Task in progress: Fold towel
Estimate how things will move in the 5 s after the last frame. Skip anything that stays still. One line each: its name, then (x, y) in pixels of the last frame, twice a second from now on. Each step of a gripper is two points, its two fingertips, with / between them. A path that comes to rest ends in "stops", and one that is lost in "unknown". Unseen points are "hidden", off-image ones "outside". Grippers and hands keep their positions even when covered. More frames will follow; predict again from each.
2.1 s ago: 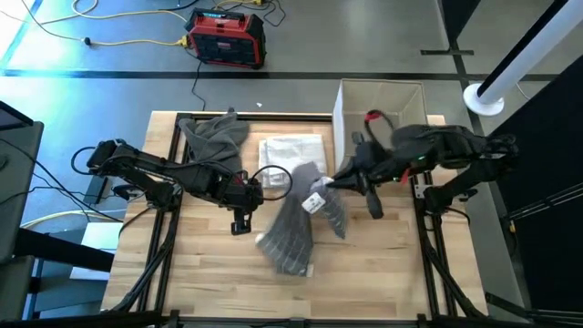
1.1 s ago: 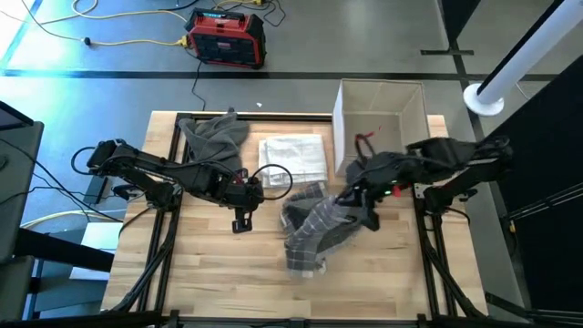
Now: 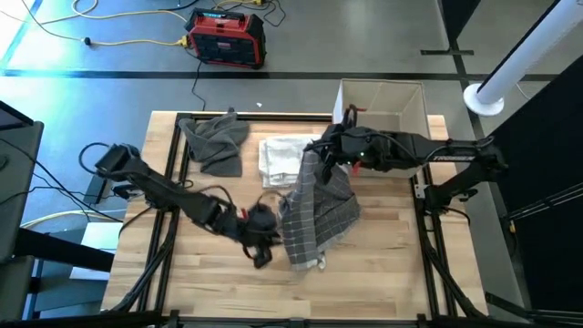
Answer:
grey checked towel: (318, 210) (316, 215) (308, 225) (307, 229) (308, 229) (309, 229) (304, 229) (294, 231) (285, 234) stops
left gripper: (277, 243)/(283, 227) (290, 263)/(296, 252) (269, 255)/(272, 248) (266, 254)/(269, 236) (270, 257)/(273, 245) (274, 259)/(276, 253) (263, 251)/(263, 247) (242, 240)/(242, 236) (230, 233)/(230, 229) (234, 235)/(234, 232) (236, 236)/(236, 232)
right gripper: (306, 150)/(306, 147) (320, 169)/(320, 166) (343, 216)/(342, 212) (343, 242)/(341, 238) (343, 237)/(341, 233) (343, 232)/(342, 229) (343, 232)/(342, 229) (339, 230)/(337, 226) (337, 228)/(335, 218) (344, 228)/(343, 212) (339, 230)/(337, 216)

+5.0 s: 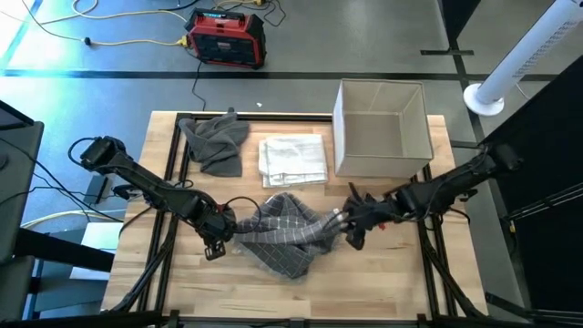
grey checked towel: (286, 234) (286, 234) (286, 234) (286, 234) (289, 235) (289, 218) (284, 190) (280, 162) (291, 193) (310, 228) (312, 226)
left gripper: (236, 236)/(236, 232) (236, 236)/(236, 232) (236, 236)/(236, 232) (236, 236)/(236, 232) (237, 238)/(237, 234) (220, 208)/(219, 205) (189, 158)/(189, 154) (159, 107)/(158, 103) (159, 153)/(159, 148) (158, 194)/(158, 189) (165, 172)/(165, 168)
right gripper: (339, 230)/(337, 216) (337, 229)/(336, 218) (336, 228)/(334, 220) (336, 227)/(334, 222) (344, 228)/(343, 225) (362, 204)/(362, 201) (385, 164)/(385, 160) (407, 123)/(408, 119) (434, 183)/(435, 178) (485, 232)/(485, 226) (481, 201)/(482, 196)

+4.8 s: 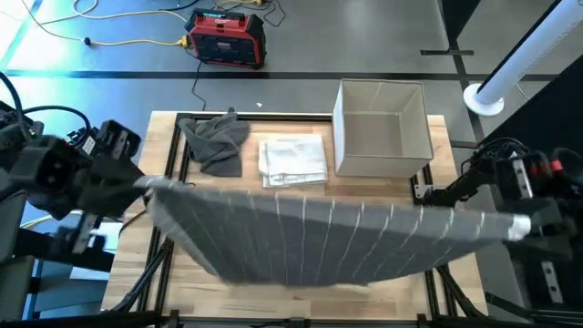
grey checked towel: (319, 235) (301, 213) (302, 209) (302, 220) (301, 229) (301, 232) (302, 236) (302, 241) stops
left gripper: (148, 191)/(148, 187) (190, 143)/(189, 139) (210, 138)/(209, 134) (228, 160)/(227, 156) (237, 196)/(236, 192) (237, 234)/(237, 231) (235, 257)/(235, 253) (231, 267)/(232, 261) (234, 255)/(236, 243) (251, 227)/(252, 213) (257, 209)/(256, 199)
right gripper: (523, 231)/(523, 225) (418, 155)/(420, 151) (398, 147)/(400, 143) (382, 168)/(384, 165) (375, 200)/(375, 196) (366, 237)/(366, 234) (362, 261)/(362, 257) (365, 273)/(364, 267) (361, 266)/(359, 253) (348, 265)/(345, 252) (345, 284)/(342, 272)

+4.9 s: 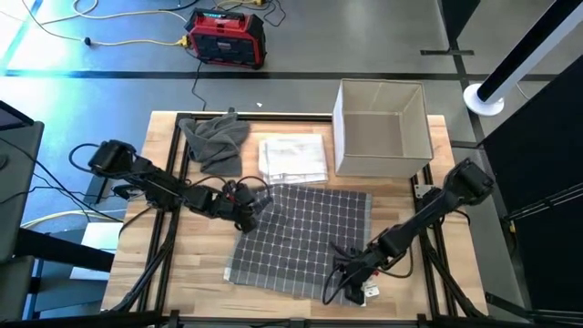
grey checked towel: (302, 243) (301, 241) (299, 240) (297, 242) (305, 250) (315, 255) (316, 255) (320, 255) (323, 256) (306, 257) (295, 249)
left gripper: (258, 210)/(256, 200) (255, 206)/(254, 199) (252, 203)/(251, 199) (249, 205)/(248, 201) (245, 208)/(244, 204) (244, 211)/(243, 207) (253, 232)/(253, 228) (263, 244)/(263, 239) (265, 243)/(266, 238) (247, 246)/(248, 241) (244, 231)/(245, 226)
right gripper: (343, 283)/(340, 271) (353, 285)/(350, 277) (361, 286)/(360, 282) (358, 286)/(356, 282) (363, 287)/(361, 284) (366, 279)/(364, 275) (354, 259)/(352, 256) (347, 248)/(345, 244) (348, 249)/(346, 245) (352, 254)/(350, 251) (346, 245)/(344, 241)

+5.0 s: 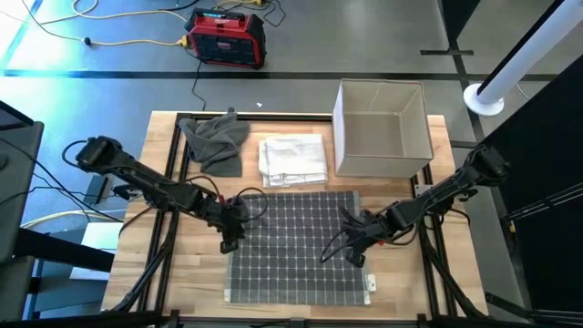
grey checked towel: (295, 249) (295, 249) (293, 250) (291, 251) (291, 251) (291, 251) (291, 252) (289, 257) (288, 256) (288, 257) (292, 260)
left gripper: (244, 231)/(245, 226) (244, 238)/(245, 233) (242, 236)/(243, 232) (239, 233)/(240, 229) (235, 224)/(236, 219) (232, 216)/(232, 211) (232, 212)/(232, 207) (234, 202)/(233, 194) (236, 202)/(236, 197) (239, 208)/(239, 204) (240, 223)/(241, 220)
right gripper: (346, 245)/(344, 241) (353, 252)/(351, 249) (356, 257)/(354, 252) (356, 255)/(355, 249) (348, 229)/(346, 221) (340, 209)/(339, 199) (339, 210)/(338, 206) (343, 218)/(343, 214) (343, 218)/(343, 214) (346, 226)/(345, 223) (352, 248)/(351, 244)

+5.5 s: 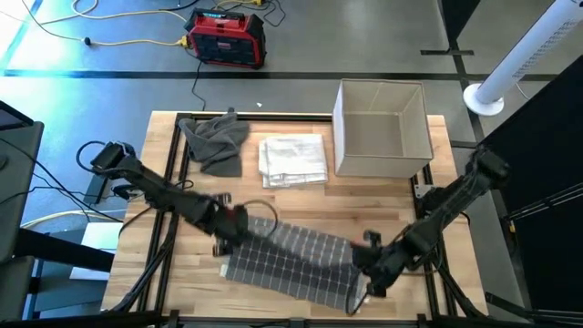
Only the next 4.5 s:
grey checked towel: (295, 263) (303, 287) (306, 292) (307, 292) (304, 283) (300, 259) (299, 246) (302, 245) (312, 242) (321, 238)
left gripper: (242, 239)/(243, 235) (240, 268)/(241, 265) (241, 282)/(243, 277) (246, 280)/(247, 275) (253, 260)/(254, 257) (249, 239)/(250, 236) (240, 237)/(241, 234) (235, 246)/(236, 242) (247, 241)/(248, 238) (258, 237)/(259, 233)
right gripper: (358, 270)/(357, 266) (363, 295)/(362, 292) (369, 300)/(368, 296) (368, 296)/(366, 292) (359, 276)/(358, 272) (355, 247)/(354, 243) (354, 234)/(353, 230) (354, 235)/(353, 231) (357, 232)/(357, 228) (361, 229)/(360, 226)

